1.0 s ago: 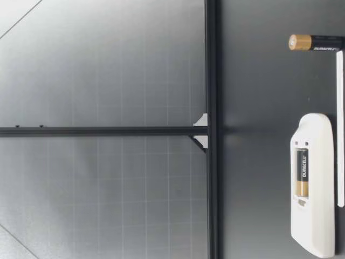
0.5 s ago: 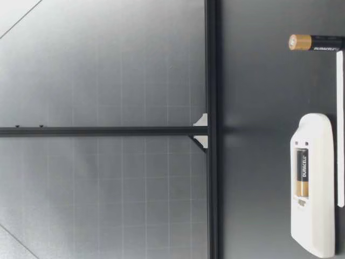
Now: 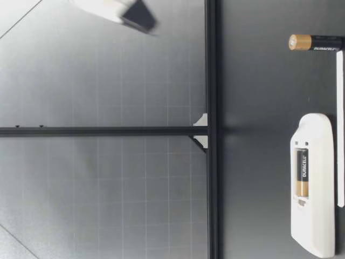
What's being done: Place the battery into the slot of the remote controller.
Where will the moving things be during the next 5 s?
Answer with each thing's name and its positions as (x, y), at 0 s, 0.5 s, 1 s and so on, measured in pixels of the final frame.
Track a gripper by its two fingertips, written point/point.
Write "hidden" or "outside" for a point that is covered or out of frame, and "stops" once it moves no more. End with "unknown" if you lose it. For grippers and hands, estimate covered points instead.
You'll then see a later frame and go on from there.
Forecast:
black and copper AA battery: (316, 43) (316, 43) (316, 43) (316, 43) (300, 57) (259, 94) (256, 127) (269, 150) (287, 160) (299, 167) (302, 171)
robot's left gripper: outside outside outside outside outside outside (218, 256)/(218, 256) (273, 249)/(273, 249) (282, 250)/(282, 250) (279, 249)/(279, 249) (279, 248)/(279, 248)
robot's right gripper: (124, 16)/(124, 16) (216, 38)/(206, 45) (263, 37)/(242, 46) (294, 35)/(271, 43) (290, 37)/(281, 41) (231, 72)/(227, 74) (221, 114)/(218, 114) (242, 133)/(238, 132) (265, 143)/(260, 142) (281, 150)/(275, 149) (287, 151)/(280, 149)

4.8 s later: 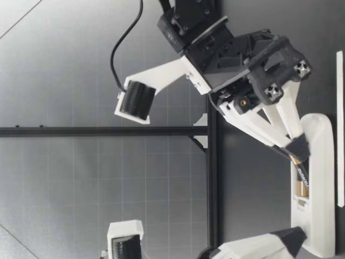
robot's left gripper: (280, 249)/(280, 249) (278, 247)/(278, 248) (279, 248)/(279, 248) (279, 246)/(279, 246) (280, 245)/(280, 245) (280, 245)/(280, 245) (277, 245)/(277, 245) (257, 183)/(257, 183) (284, 173)/(284, 173) (223, 176)/(223, 176) (117, 186)/(117, 186)
robot's right gripper: (285, 151)/(279, 150) (293, 154)/(273, 148) (221, 148)/(238, 130) (261, 129)/(264, 126) (269, 140)/(272, 138) (282, 147)/(285, 144) (258, 152)/(260, 149) (203, 81)/(204, 79) (202, 73)/(203, 71) (177, 95)/(178, 94) (109, 98)/(110, 98)

